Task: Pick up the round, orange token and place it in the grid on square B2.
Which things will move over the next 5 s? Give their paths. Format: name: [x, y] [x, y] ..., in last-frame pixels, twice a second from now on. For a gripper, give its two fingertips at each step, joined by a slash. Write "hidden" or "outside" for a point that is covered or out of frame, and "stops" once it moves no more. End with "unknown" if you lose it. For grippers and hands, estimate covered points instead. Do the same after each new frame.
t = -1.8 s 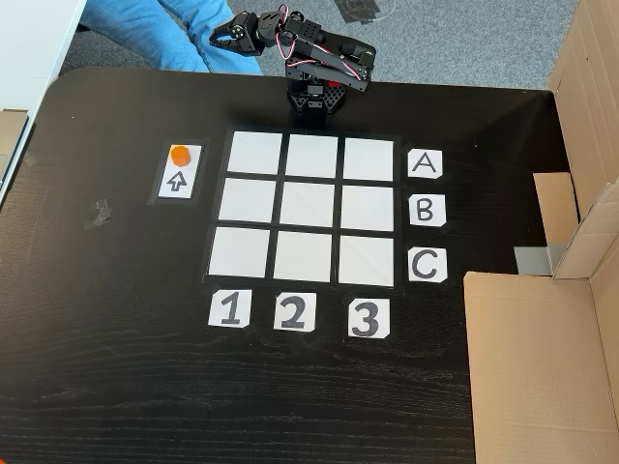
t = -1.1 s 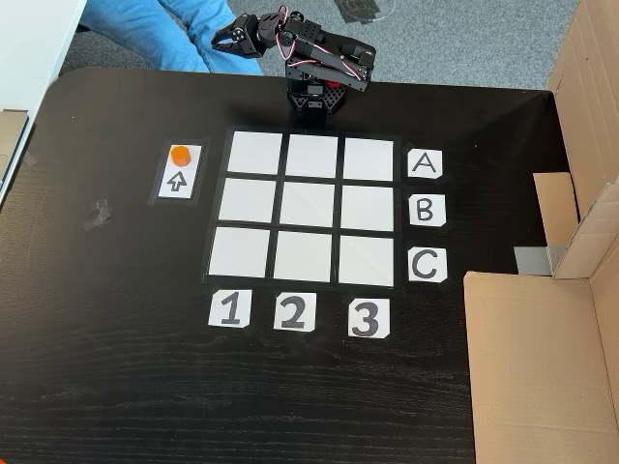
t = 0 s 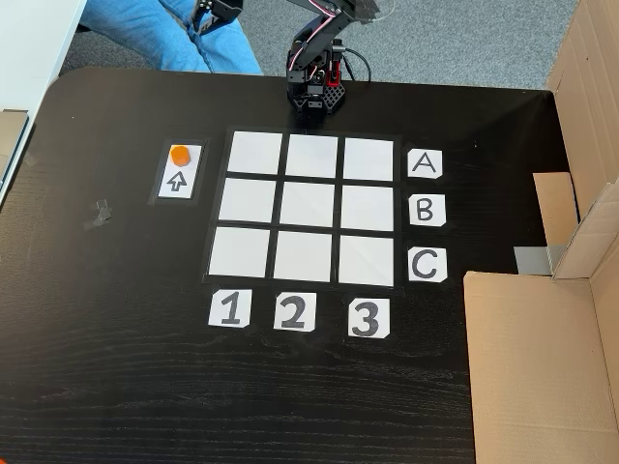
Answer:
round orange token: [180, 156] [180, 156] [180, 156] [180, 156] [180, 156] [180, 156] [180, 156] [180, 156] [180, 156] [181, 155] [204, 149]
gripper: [199, 32]/[199, 32] [167, 46]/[164, 45] [173, 83]/[136, 86] [183, 107]/[146, 118] [193, 120]/[159, 138] [188, 131]/[156, 151] [184, 137]/[156, 161] [182, 142]/[156, 167] [186, 148]/[163, 175] [189, 151]/[182, 159] [186, 143]/[180, 151]

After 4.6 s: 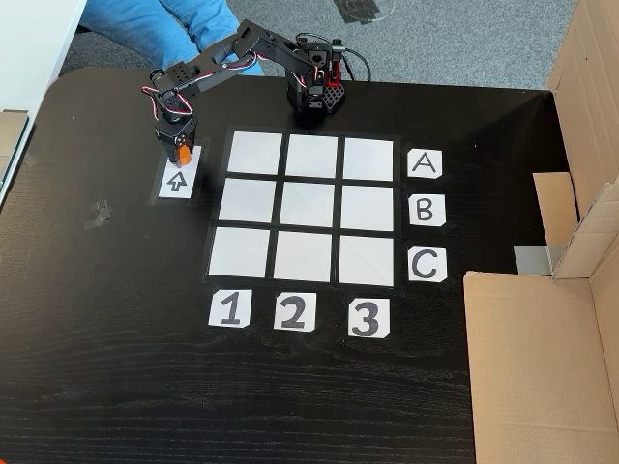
round orange token: [181, 155] [212, 147] [243, 139] [281, 150] [300, 176] [303, 191] [304, 195] stops
gripper: [189, 151]/[182, 159] [188, 139]/[182, 147] [229, 134]/[227, 140] [295, 153]/[296, 159] [306, 179]/[306, 187] [307, 187]/[306, 196] [307, 193]/[306, 202] [309, 191]/[307, 215] [282, 173]/[275, 200] [202, 99]/[187, 73] [203, 54]/[203, 53]

